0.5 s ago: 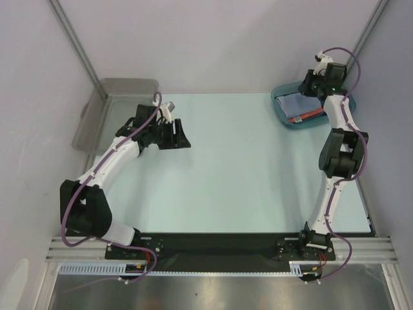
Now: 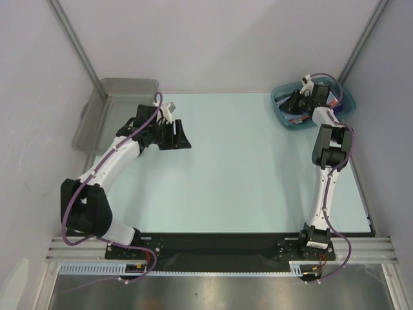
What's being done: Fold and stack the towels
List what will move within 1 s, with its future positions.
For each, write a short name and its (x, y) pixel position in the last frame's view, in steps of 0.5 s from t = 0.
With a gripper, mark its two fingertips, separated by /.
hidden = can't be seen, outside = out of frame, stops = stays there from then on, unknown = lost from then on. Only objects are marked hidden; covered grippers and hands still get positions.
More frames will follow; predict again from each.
robot's left gripper: (179, 147)/(190, 146) (177, 125)/(190, 126) (169, 115)/(186, 121)
robot's right gripper: (280, 107)/(281, 108) (283, 87)/(295, 92) (271, 120)/(291, 122)

